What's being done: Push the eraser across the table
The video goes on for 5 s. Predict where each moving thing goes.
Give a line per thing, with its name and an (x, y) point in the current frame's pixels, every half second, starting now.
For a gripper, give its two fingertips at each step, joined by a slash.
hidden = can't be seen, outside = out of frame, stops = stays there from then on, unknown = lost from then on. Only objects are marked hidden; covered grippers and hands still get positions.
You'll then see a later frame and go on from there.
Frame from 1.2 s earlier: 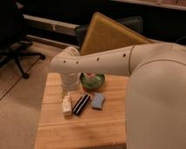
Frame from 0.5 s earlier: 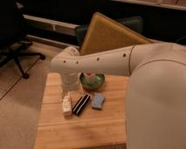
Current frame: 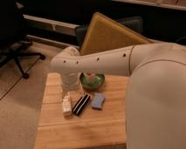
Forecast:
black office chair: (12, 38) (12, 38) (12, 38) (12, 39) (12, 41) stops
robot's right gripper: (64, 98)/(82, 96) (64, 98)/(82, 96) (66, 98)/(80, 96) (72, 97)/(74, 97) (80, 96)/(81, 96) (79, 96)/(81, 96) (85, 102)/(86, 102) (83, 105)/(85, 106) (80, 107)/(81, 107) (81, 108)/(82, 108) (83, 107)/(84, 107)

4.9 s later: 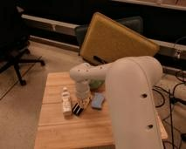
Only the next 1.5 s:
black eraser with white stripe: (81, 104) (79, 101) (70, 91) (67, 89)
small white bottle: (67, 103) (64, 102) (49, 100) (38, 94)
robot's right gripper: (82, 107)/(83, 107) (83, 108)/(84, 108) (78, 101)/(79, 101) (70, 97)/(72, 97)

